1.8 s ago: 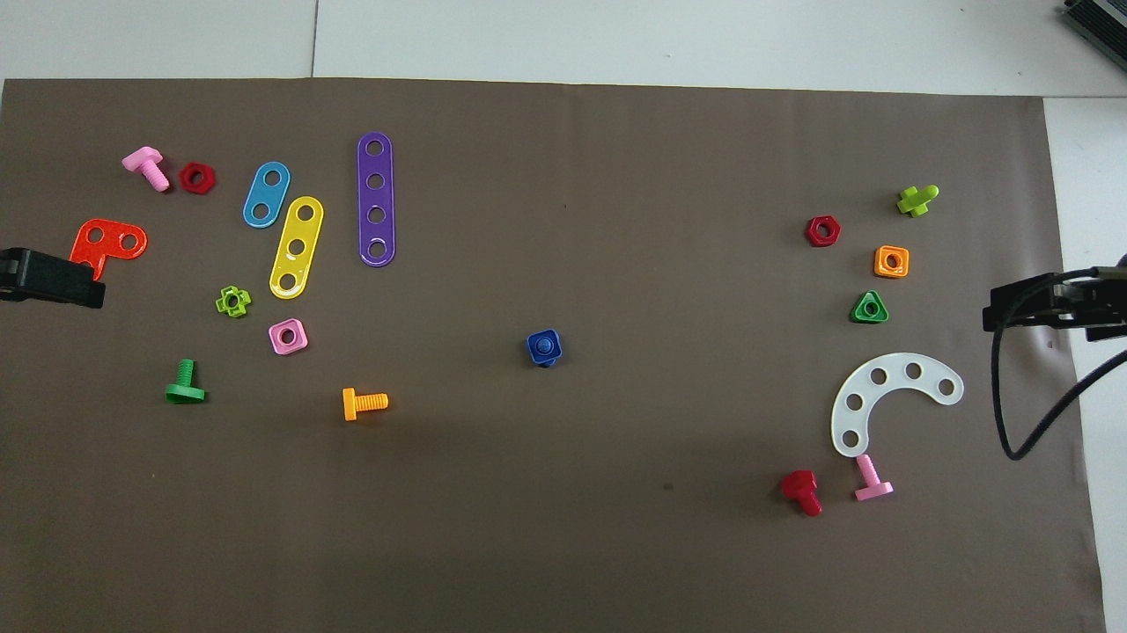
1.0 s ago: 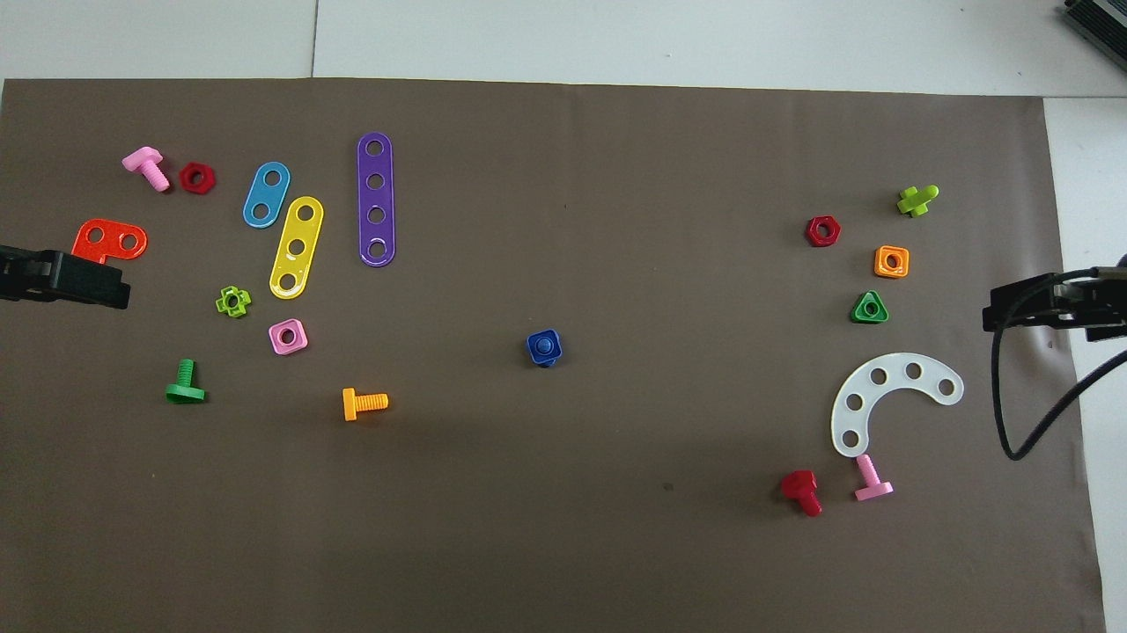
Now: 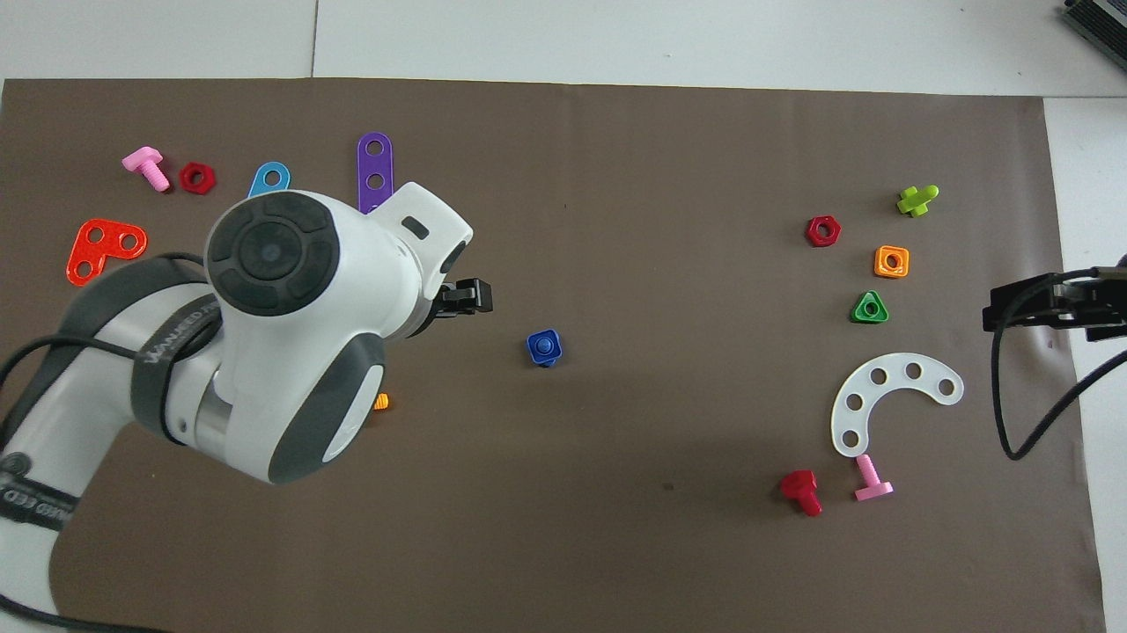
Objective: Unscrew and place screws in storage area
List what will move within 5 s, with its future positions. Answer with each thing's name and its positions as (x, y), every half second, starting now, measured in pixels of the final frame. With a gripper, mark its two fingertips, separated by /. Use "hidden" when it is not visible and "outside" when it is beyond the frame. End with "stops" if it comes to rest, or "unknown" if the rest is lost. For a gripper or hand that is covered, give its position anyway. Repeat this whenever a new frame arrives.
blue square nut: (544, 346) (544, 346) (544, 346) (544, 346) hidden hidden hidden hidden hidden (411, 284) (376, 302)
robot's left gripper: (469, 305)/(395, 312) (517, 309)/(449, 319) (552, 323)/(489, 333) (571, 332)/(512, 342) (568, 335)/(516, 344) (562, 336)/(521, 343) (555, 333)/(525, 338) (552, 325)/(520, 331) (523, 303)/(490, 310) (419, 263)/(387, 268) (391, 290)/(361, 292)

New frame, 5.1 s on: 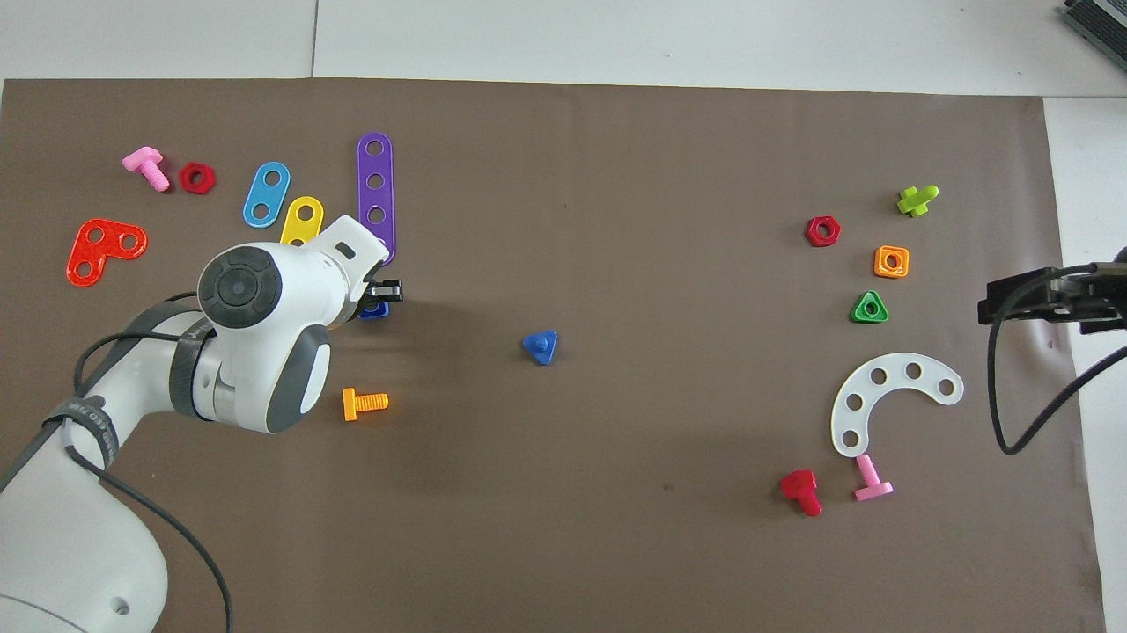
robot's left gripper: (386, 293)/(356, 295) (393, 291)/(334, 293) (320, 252)/(246, 252) (197, 250)/(111, 243) (116, 240)/(14, 230) (119, 260)/(18, 250) stops
robot's right gripper: (1079, 322)/(984, 313) (943, 308)/(850, 306) (752, 302)/(670, 296) (607, 305)/(537, 299) (570, 341)/(507, 340) (573, 351)/(522, 350) (560, 356)/(526, 356) (557, 346)/(524, 348) (550, 348)/(529, 349) (547, 342)/(535, 343) (621, 298)/(606, 297)

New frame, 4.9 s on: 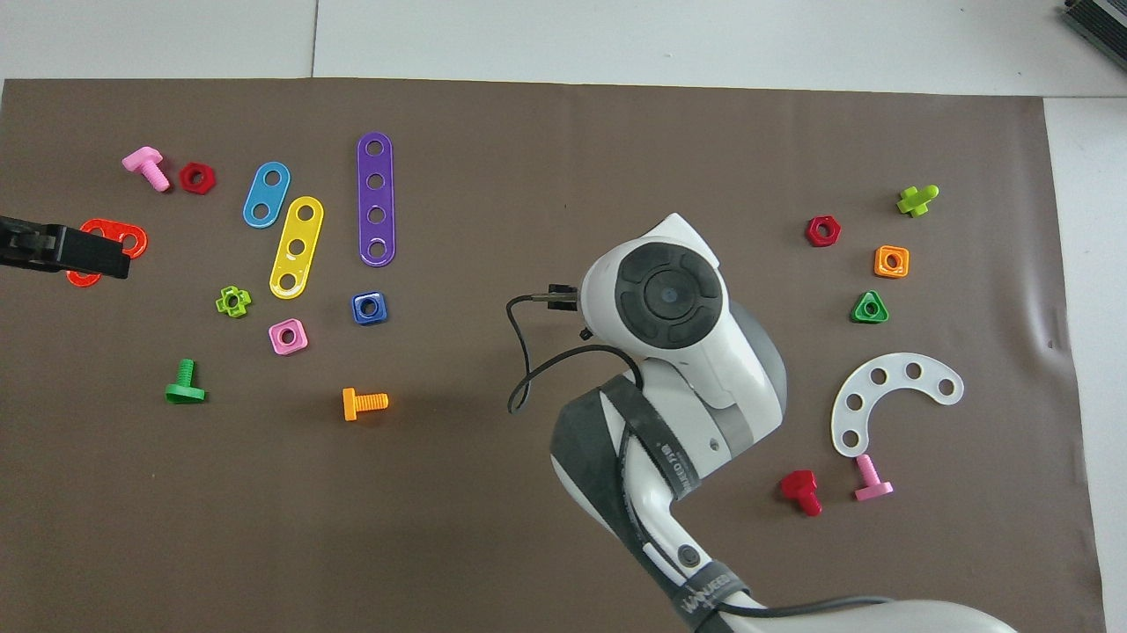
blue screw with triangular head: hidden hidden (815, 306) (804, 319) stops
robot's right gripper: (607, 303)/(592, 302) (767, 259)/(752, 259) (825, 300)/(812, 300) (813, 321)/(800, 321) (822, 323)/(790, 322) (867, 283)/(803, 280) (1016, 280)/(935, 268) (1121, 304)/(1030, 287) (1108, 309)/(1013, 299) (1118, 315)/(1019, 306) (1100, 311)/(1001, 306)

